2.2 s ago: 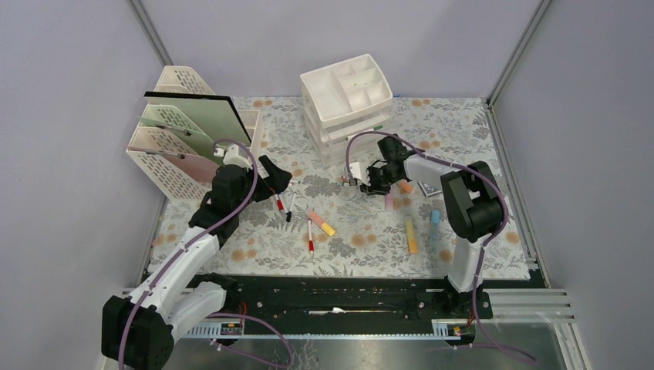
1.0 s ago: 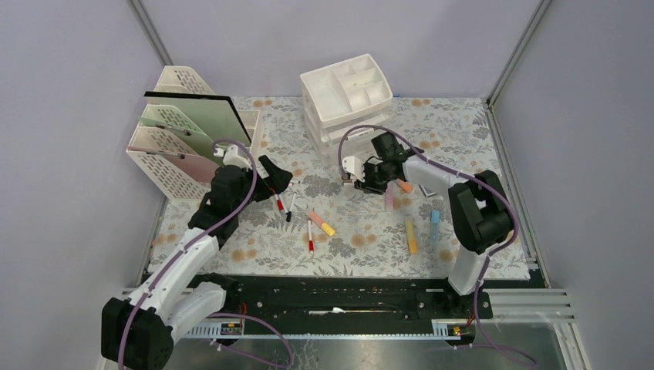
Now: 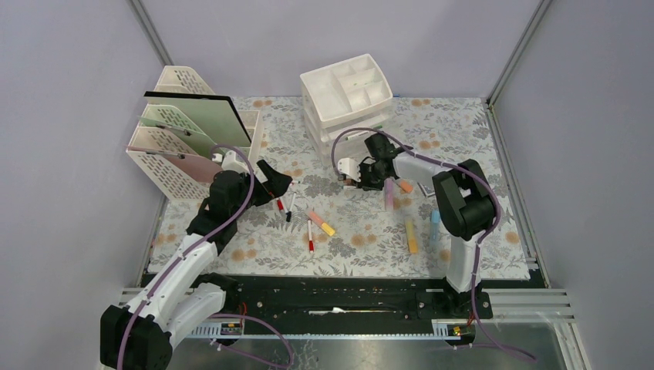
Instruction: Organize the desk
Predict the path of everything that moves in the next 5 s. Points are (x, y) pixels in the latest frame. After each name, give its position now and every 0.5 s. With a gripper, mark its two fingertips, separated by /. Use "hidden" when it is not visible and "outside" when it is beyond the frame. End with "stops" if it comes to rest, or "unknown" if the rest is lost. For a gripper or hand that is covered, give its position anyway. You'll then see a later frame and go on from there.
teal-capped marker: (361, 186) (360, 197) (354, 184) (353, 131) (356, 106) (360, 90) (362, 84) stops
robot's left gripper: (268, 186)/(290, 177) (272, 186)/(292, 177) (275, 184)/(295, 175) (278, 183)/(297, 174) (278, 184)/(296, 175) (294, 188)/(316, 187) (324, 187)/(346, 206) (346, 182)/(354, 211) (362, 185)/(364, 207) (370, 184)/(372, 198) (369, 179)/(370, 189)
robot's right gripper: (365, 189)/(365, 188) (364, 198)/(364, 198) (359, 185)/(359, 185) (363, 123)/(363, 123) (364, 124)/(364, 113) (367, 129)/(373, 112) (391, 174)/(399, 163) (403, 191)/(412, 183) (412, 188)/(422, 181) stops

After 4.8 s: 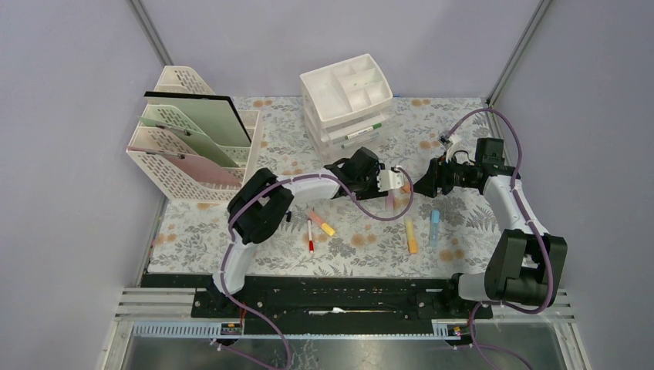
brown-capped marker: hidden hidden hidden hidden (362, 189) (362, 189) (362, 189) (362, 189) (362, 187) (360, 177) (354, 146)
robot's left gripper: (370, 179)/(372, 193) (369, 183)/(370, 186) (369, 195)/(369, 199) (363, 185)/(368, 202) (329, 169)/(350, 192) (286, 174)/(315, 183) (273, 178)/(303, 183) (274, 178)/(304, 183) (276, 176)/(306, 180) stops
robot's right gripper: (411, 188)/(420, 182) (411, 188)/(420, 183) (411, 188)/(419, 182) (410, 190)/(419, 184) (393, 205)/(395, 181) (369, 200)/(363, 177) (365, 197)/(362, 185) (364, 191)/(363, 189) (364, 192)/(364, 191) (363, 181)/(363, 180) (359, 130)/(359, 129)

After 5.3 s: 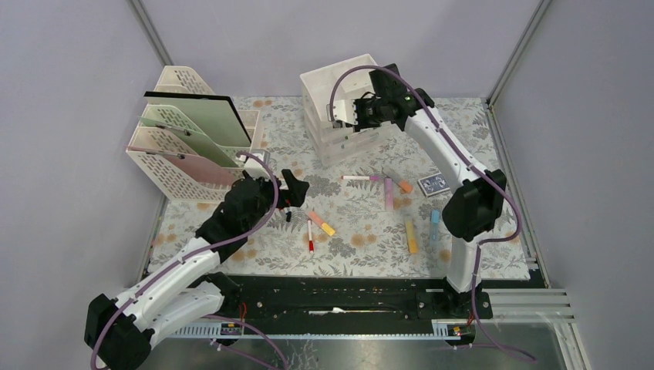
purple-capped marker: (361, 178) (361, 178) (361, 178) (361, 178) (361, 178) (361, 178) (361, 179) (362, 185) (367, 203) stops
robot's right gripper: (354, 119)/(353, 117) (353, 122)/(353, 113) (353, 152)/(352, 126) (365, 194)/(363, 169) (368, 197)/(366, 176) (364, 194)/(361, 176) (361, 185)/(360, 174) (364, 188)/(364, 186) (368, 206)/(367, 203) stops

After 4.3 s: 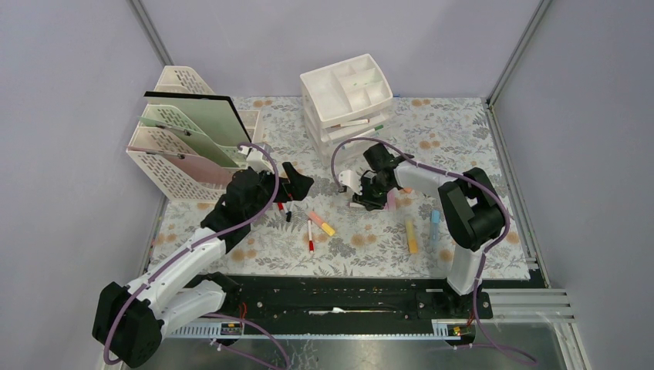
purple-capped marker: (368, 205) (368, 205) (369, 202) (374, 157) (370, 128) (363, 119) stops
robot's left gripper: (288, 179)/(312, 179) (289, 180)/(312, 179) (292, 179)/(315, 179) (295, 172)/(318, 173) (293, 167)/(315, 169) (290, 165)/(312, 167) (289, 164)/(311, 166) (288, 164)/(311, 165) (288, 163)/(310, 164) (289, 160)/(309, 159) (293, 159)/(310, 156)
robot's right gripper: (368, 210)/(368, 204) (368, 207)/(369, 205) (370, 204)/(370, 202) (371, 161)/(371, 159) (361, 121)/(361, 118) (360, 119)/(360, 117) (362, 121)/(362, 119) (362, 122)/(362, 117) (361, 128)/(362, 110) (366, 136)/(374, 114) (385, 145)/(396, 128)

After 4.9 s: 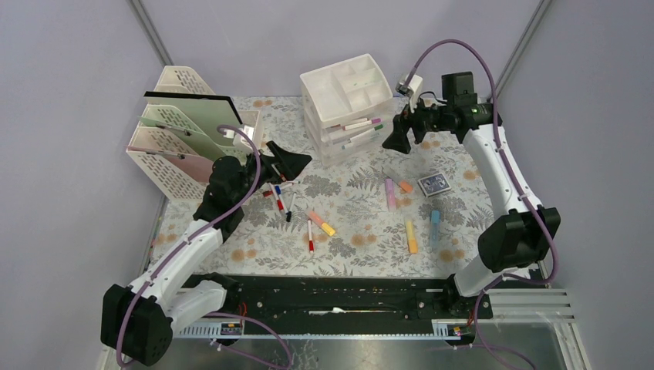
translucent white drawer: (355, 125) (355, 125) (355, 125) (355, 125) (355, 125) (355, 125) (355, 125) (354, 123) (352, 119) (348, 111) (346, 108)
robot's left gripper: (292, 159)/(310, 156) (295, 161)/(314, 156) (309, 175)/(335, 177) (328, 168)/(355, 177) (344, 156)/(370, 168) (361, 155)/(377, 165) (364, 151)/(372, 157) (364, 150)/(369, 154) (362, 147)/(363, 148) (353, 129)/(356, 131) (353, 113)/(366, 121)
robot's right gripper: (383, 145)/(394, 126) (392, 156)/(403, 143) (397, 168)/(408, 161) (399, 164)/(410, 158) (403, 162)/(414, 156) stops

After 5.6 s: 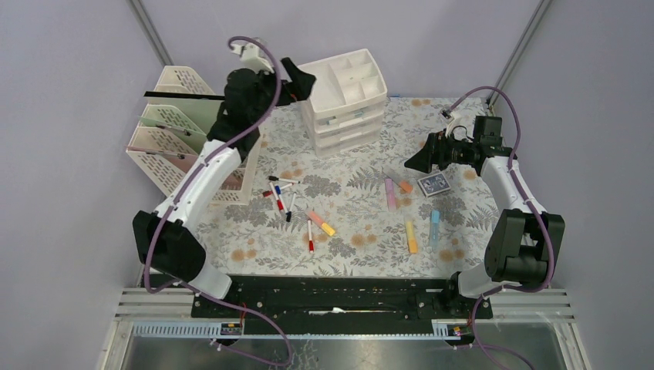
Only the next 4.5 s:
white drawer organizer: (343, 101) (343, 101) (343, 101) (343, 100) (341, 103) (338, 107) (334, 108) stops
translucent white drawer: (345, 107) (345, 107) (345, 107) (345, 107) (344, 109) (342, 113) (339, 114) stops
teal-capped marker: (356, 80) (356, 80) (355, 80) (355, 79) (353, 80) (349, 81) (343, 81) (341, 83) stops
robot's left gripper: (290, 82)/(316, 77) (294, 105)/(316, 90) (304, 97)/(324, 85) (308, 96)/(313, 93) (309, 97)/(312, 95) (308, 110)/(311, 107) (309, 117)/(311, 113) (312, 118)/(314, 114) (310, 122)/(317, 110) (298, 118)/(318, 100)
robot's right gripper: (405, 163)/(417, 158) (405, 162)/(416, 157) (405, 161)/(416, 156) (403, 160)/(413, 155) (394, 156)/(402, 152) (379, 143)/(383, 144) (370, 140)/(374, 146) (366, 136)/(371, 142) stops

